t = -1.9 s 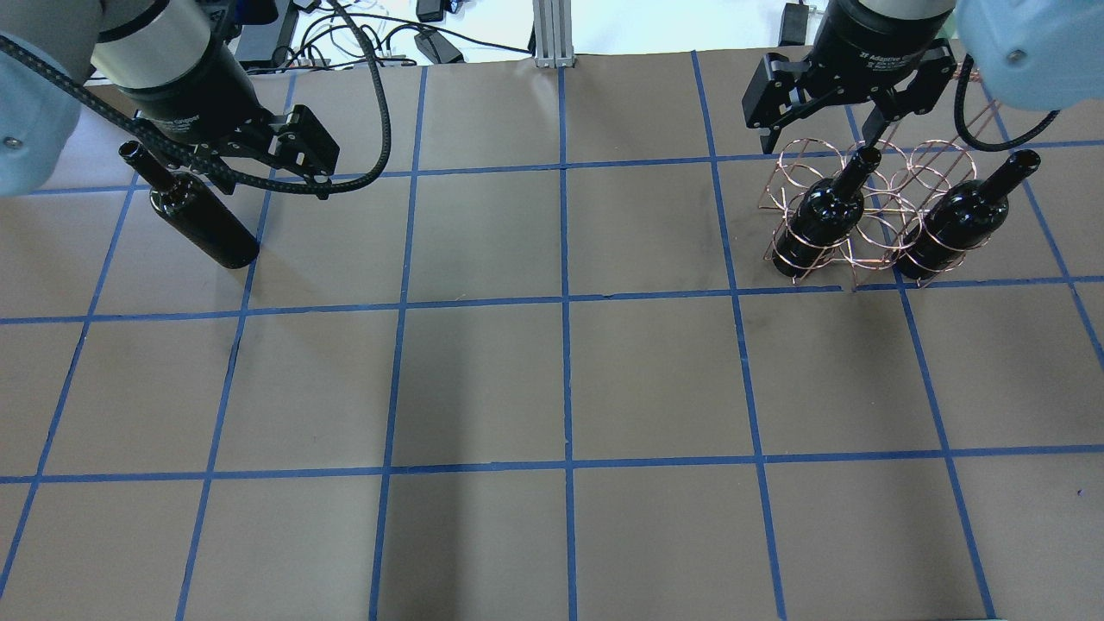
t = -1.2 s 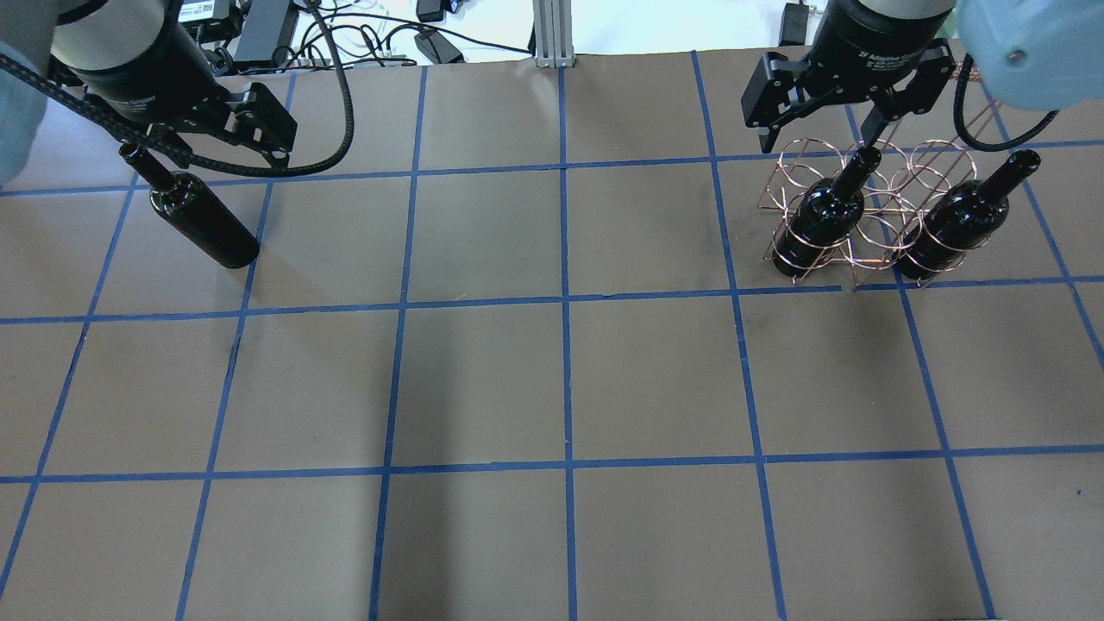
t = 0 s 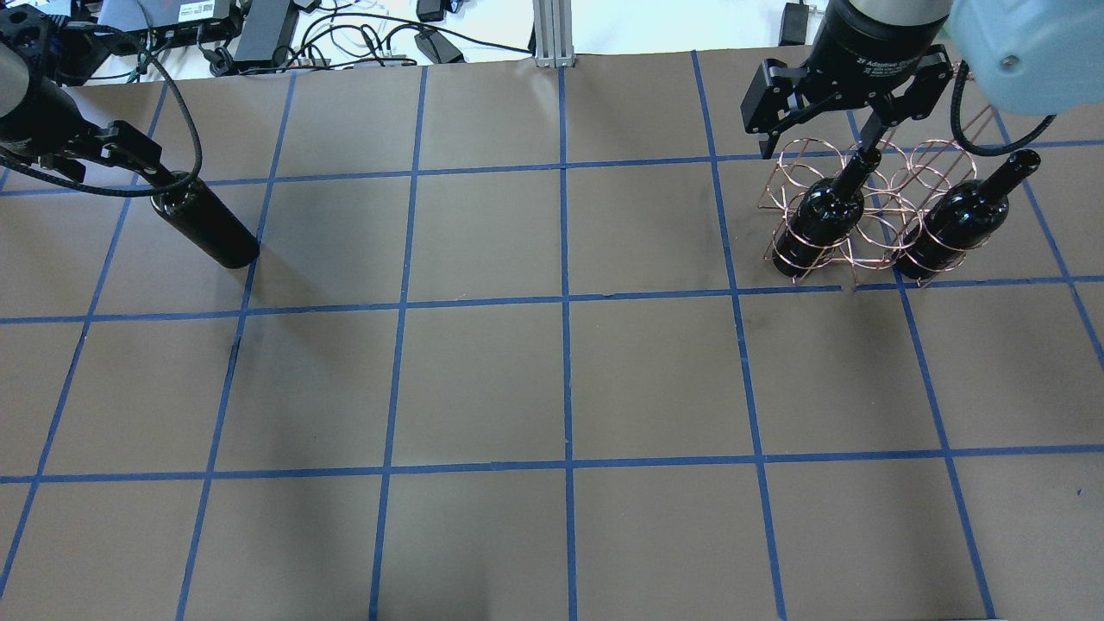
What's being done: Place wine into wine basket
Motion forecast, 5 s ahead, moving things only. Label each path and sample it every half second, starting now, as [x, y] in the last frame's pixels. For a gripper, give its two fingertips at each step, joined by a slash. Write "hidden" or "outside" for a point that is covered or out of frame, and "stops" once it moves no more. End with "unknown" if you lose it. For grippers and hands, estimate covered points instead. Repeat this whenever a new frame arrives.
dark wine bottle: [198, 214] [198, 214] [198, 214] [198, 214] [198, 214] [198, 214] [199, 214] [240, 204] [328, 222] [440, 272] [520, 313]
robot's left gripper: [83, 176]/[157, 178] [109, 178]/[174, 179] [121, 172]/[178, 173] [122, 165]/[177, 167] [129, 165]/[174, 166] [136, 166]/[169, 166] [142, 165]/[164, 166] [158, 147]/[182, 147] [295, 141]/[321, 138] [428, 206]/[456, 197] [492, 269]/[518, 257]

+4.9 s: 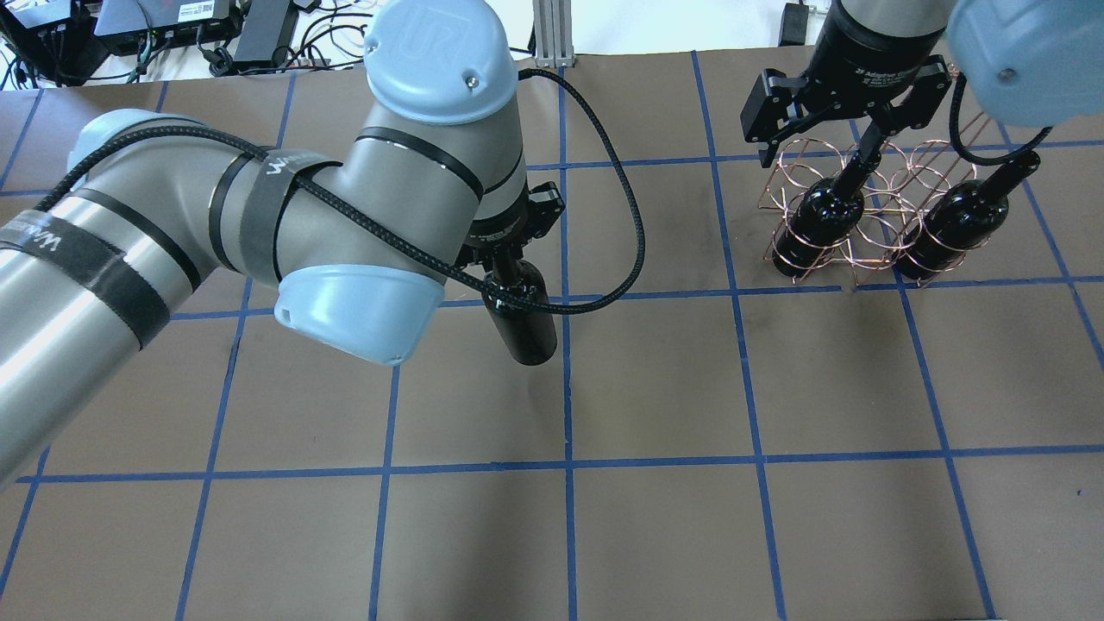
dark wine bottle: [519, 307] [522, 329] [528, 342] [525, 344] [530, 346] stops
robot's left gripper: [485, 260]/[512, 249] [494, 284]/[520, 273] [502, 297]/[528, 287] [500, 299]/[526, 289] [503, 303]/[528, 292] [507, 312]/[532, 300] [481, 298]/[550, 267] [369, 186]/[455, 171] [232, 146]/[321, 143] [169, 156]/[256, 163] [159, 166]/[243, 178]
robot's right gripper: [767, 160]/[861, 153] [766, 160]/[859, 153] [767, 161]/[861, 154] [767, 163]/[861, 156] [767, 162]/[862, 155] [769, 161]/[863, 155] [770, 161]/[865, 155] [773, 158]/[868, 151] [718, 171]/[814, 169] [585, 238]/[682, 237] [513, 292]/[606, 296]

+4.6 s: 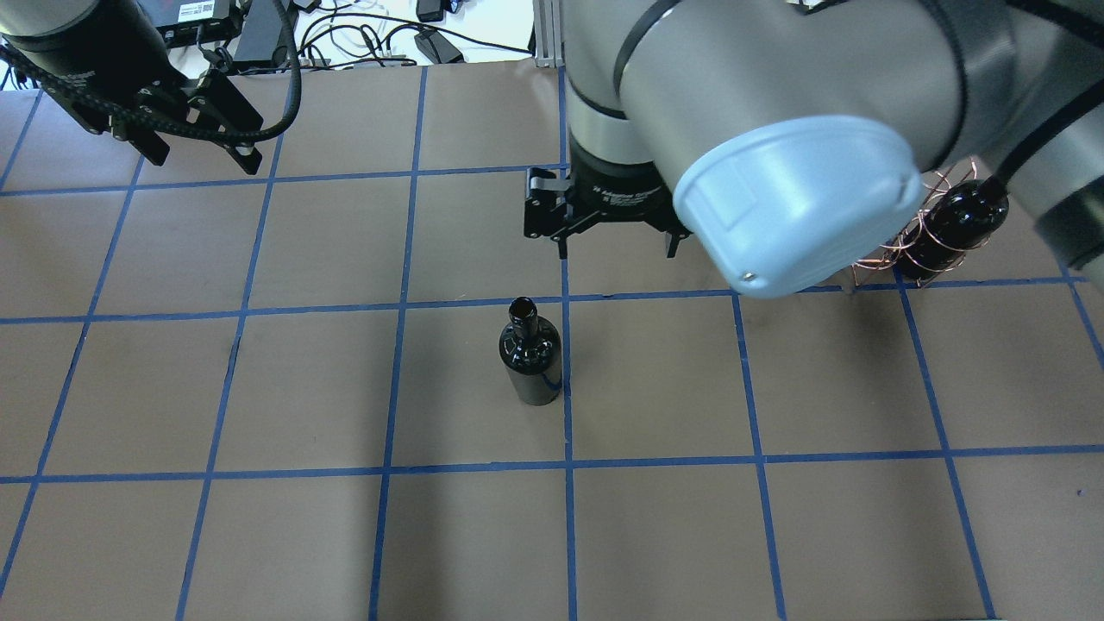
robot's left gripper: [168, 159]/[254, 166] [158, 166]/[242, 179] [155, 171]/[241, 184] [156, 178]/[242, 190] [158, 178]/[244, 190] stops
robot's right gripper: [570, 249]/[667, 248] [508, 297]/[600, 302] [480, 317]/[567, 321] [477, 335]/[559, 337] [487, 351]/[562, 352] [483, 340]/[549, 341] [484, 341]/[546, 342] [493, 340]/[542, 341] [496, 337]/[545, 339] [499, 337]/[546, 338] [510, 341]/[538, 341]

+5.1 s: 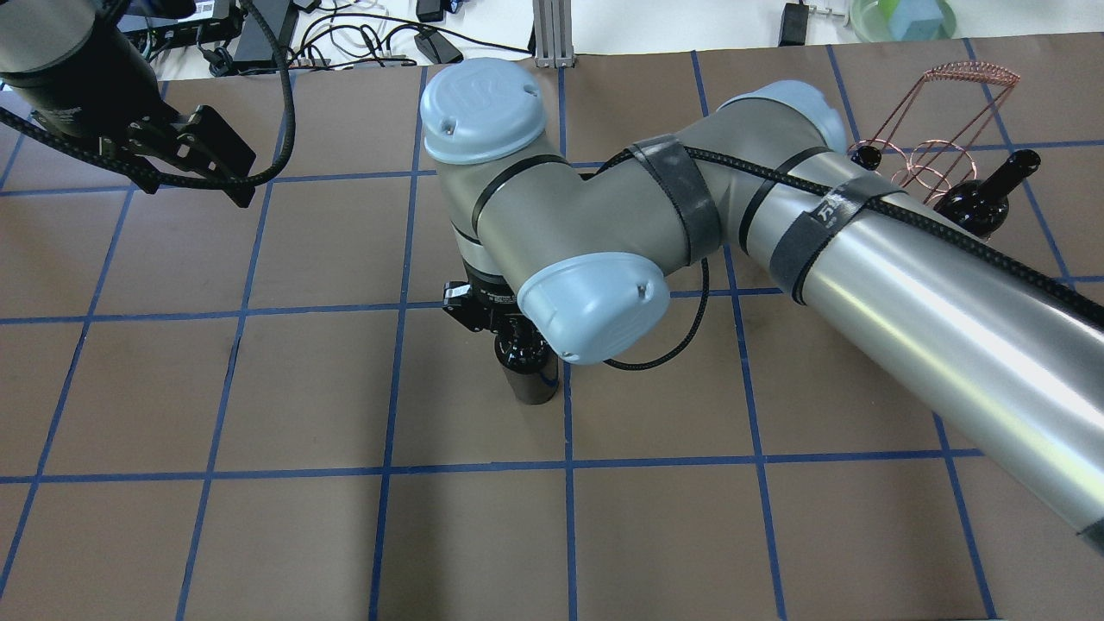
dark wine bottle: [528, 354] [547, 327] [664, 252] [791, 231] [932, 215] [962, 192] [944, 167] [928, 156] [922, 164] [921, 173] [916, 180]
robot's right gripper: [510, 339]/[538, 340] [550, 282]/[579, 281] [657, 216]/[688, 214] [817, 197]/[850, 193] [964, 177]/[999, 169] [1002, 150]/[1035, 141] [986, 128]/[1016, 117] [965, 120]/[993, 109] [963, 129]/[991, 118] [958, 137]/[985, 127] [951, 141]/[977, 131]

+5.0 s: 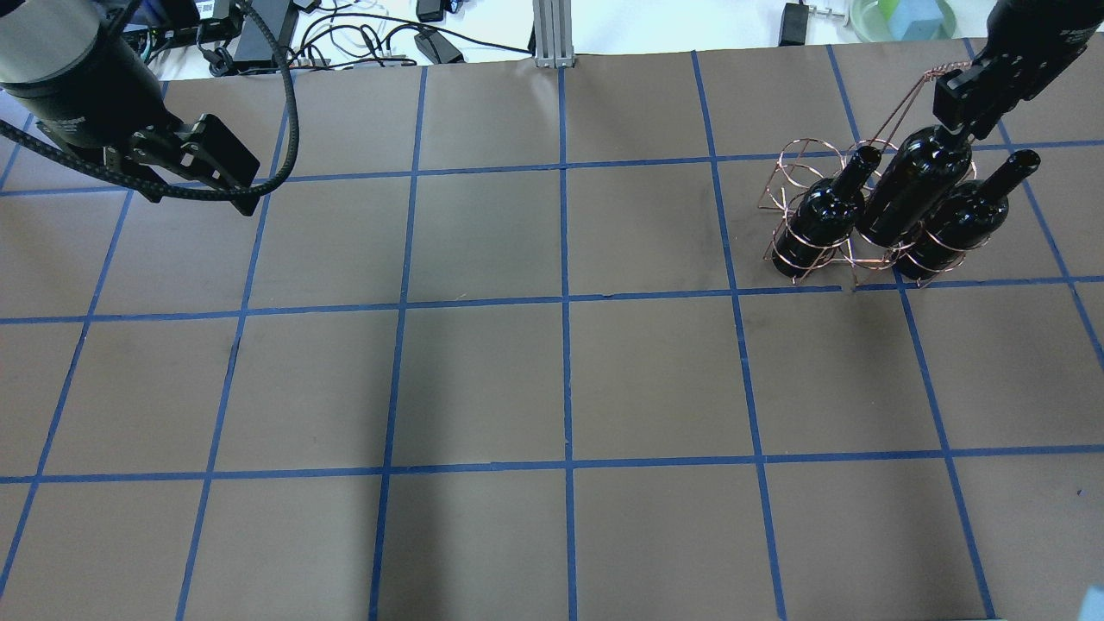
dark wine bottle: [916, 179] [911, 184] [907, 191] [902, 198] [899, 203] [896, 207] [890, 212] stops
robot's right gripper: [952, 141]/[977, 131] [944, 147]/[969, 137] [938, 155]/[962, 145] [934, 162]/[957, 153] [929, 166]/[952, 157] [925, 170]/[947, 160] [922, 177]/[944, 168] [922, 186]/[945, 175] [931, 175]/[984, 151] [961, 128]/[1038, 102] [872, 134]/[970, 125]

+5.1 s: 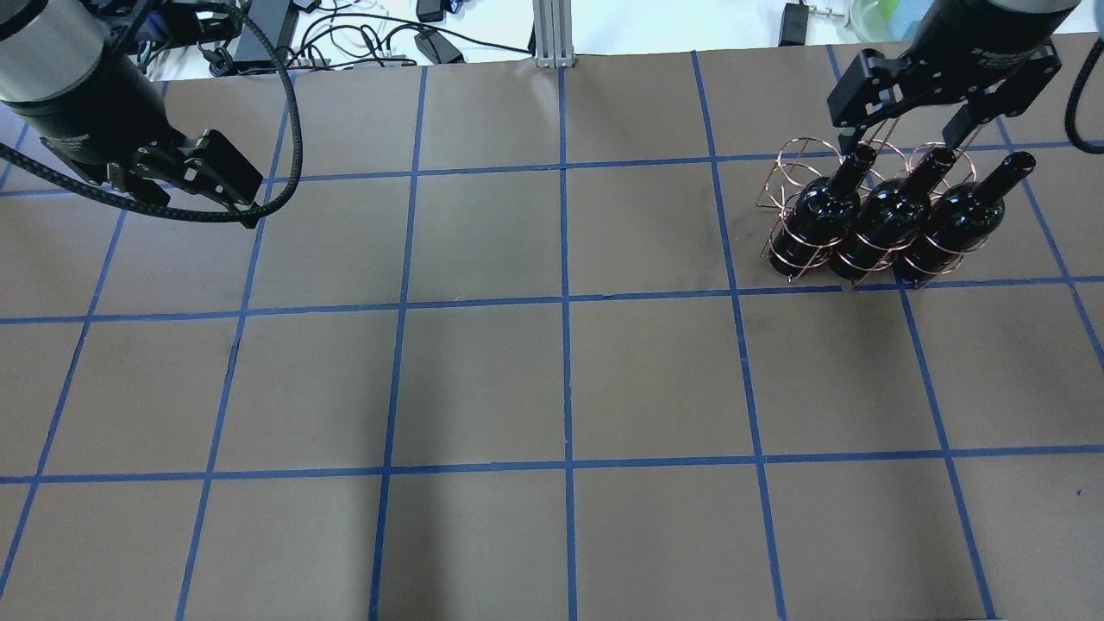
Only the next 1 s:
robot's right gripper: [850, 145]/[948, 139] [828, 168]/[928, 160] [801, 175]/[900, 167]

